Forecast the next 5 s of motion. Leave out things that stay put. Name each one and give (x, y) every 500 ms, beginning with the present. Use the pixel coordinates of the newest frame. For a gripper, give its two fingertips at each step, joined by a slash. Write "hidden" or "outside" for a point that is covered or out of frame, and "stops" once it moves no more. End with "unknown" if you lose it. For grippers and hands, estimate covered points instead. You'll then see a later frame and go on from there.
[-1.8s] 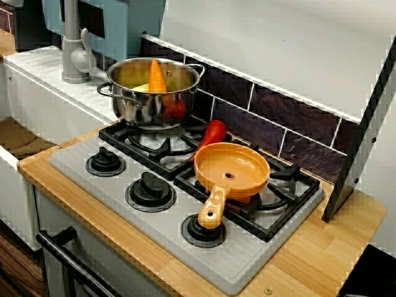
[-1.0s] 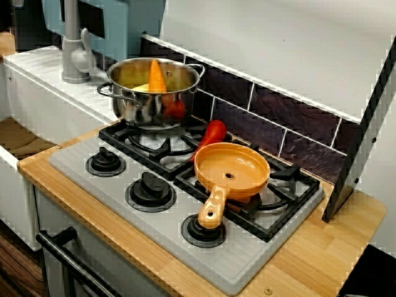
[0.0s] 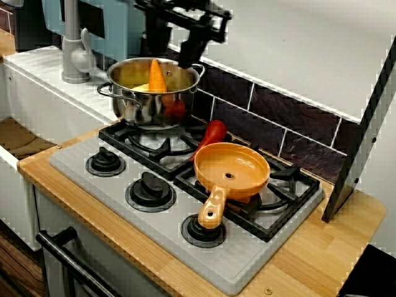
black robot gripper: (155, 55)/(185, 67) (169, 61)/(204, 74) (172, 65)/(212, 78) (185, 79)/(222, 90) (196, 90)/(232, 100) (202, 98)/(240, 107) (202, 115)/(238, 125) (191, 127)/(226, 137) (187, 131)/(223, 140) (186, 132)/(223, 140) (185, 134)/(224, 141)

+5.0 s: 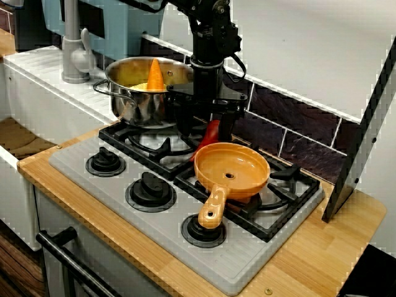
red chili pepper: (210, 139) (210, 139) (210, 139) (210, 139) (210, 139) (208, 138) (197, 127) (194, 113) (191, 100) (188, 93) (187, 111)
black robot gripper: (185, 134)/(224, 141) (187, 133)/(226, 141) (189, 132)/(228, 140) (192, 134)/(231, 140) (193, 140)/(233, 144) (198, 138)/(226, 141) (189, 127)/(213, 130) (186, 112)/(212, 115) (184, 96)/(210, 101) (182, 88)/(209, 93) (184, 106)/(211, 111)

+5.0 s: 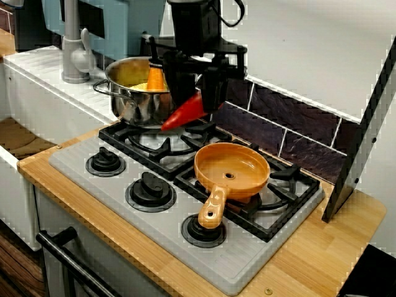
red chili pepper: (187, 111) (201, 132) (213, 147) (230, 165) (234, 168) stops
black robot gripper: (184, 106)/(211, 111) (197, 129)/(224, 135) (208, 144)/(235, 152) (202, 144)/(241, 153) (185, 132)/(225, 144) (162, 111)/(199, 125) (141, 80)/(172, 96) (146, 76)/(162, 95) (150, 73)/(152, 94) (149, 73)/(155, 95) (148, 73)/(157, 97)

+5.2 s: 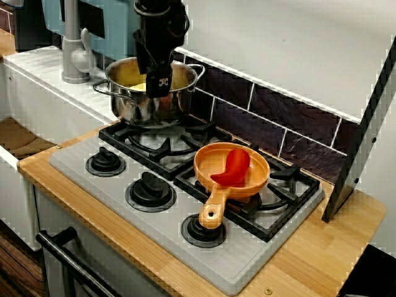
steel pot: (150, 93) (150, 93) (140, 94) (128, 98) (130, 102) (136, 107) (142, 111) stops
orange toy carrot: hidden hidden hidden (124, 90) (128, 93) (133, 97) (142, 102) (145, 104) stops
yellow corn cob: (144, 91) (144, 91) (132, 92) (120, 95) (120, 99) (124, 103) (129, 108) stops
black robot gripper: (147, 73)/(158, 97) (145, 83)/(157, 110) (141, 97)/(150, 116) (135, 107)/(142, 115) (137, 112)/(144, 118) (142, 115)/(149, 123) (145, 115)/(156, 129) (143, 105)/(158, 129) (135, 93)/(157, 115) (126, 81)/(156, 99) (120, 75)/(156, 91)

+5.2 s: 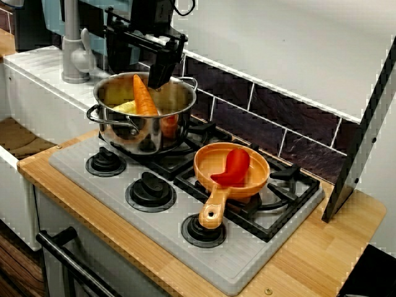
black robot gripper: (118, 72)/(155, 88) (111, 70)/(154, 81) (110, 74)/(156, 82) (115, 85)/(158, 88) (119, 95)/(161, 94) (123, 101)/(163, 98) (126, 103)/(164, 100) (128, 107)/(165, 104) (126, 112)/(159, 111) (126, 112)/(153, 112) (125, 107)/(153, 107)

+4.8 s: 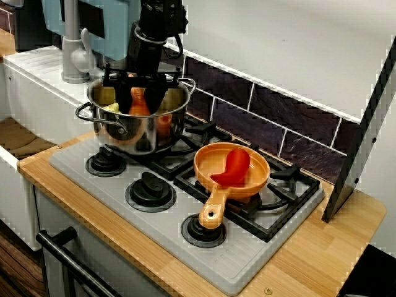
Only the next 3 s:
orange toy carrot: (139, 106) (142, 100) (149, 86) (156, 72) (168, 59) (174, 52) (181, 53)
yellow corn cob: (122, 110) (129, 112) stops
black robot gripper: (124, 113)/(152, 113) (126, 99)/(156, 99) (132, 83)/(161, 84) (138, 68)/(168, 69) (150, 55)/(180, 58) (157, 48)/(189, 51) (165, 48)/(197, 51)

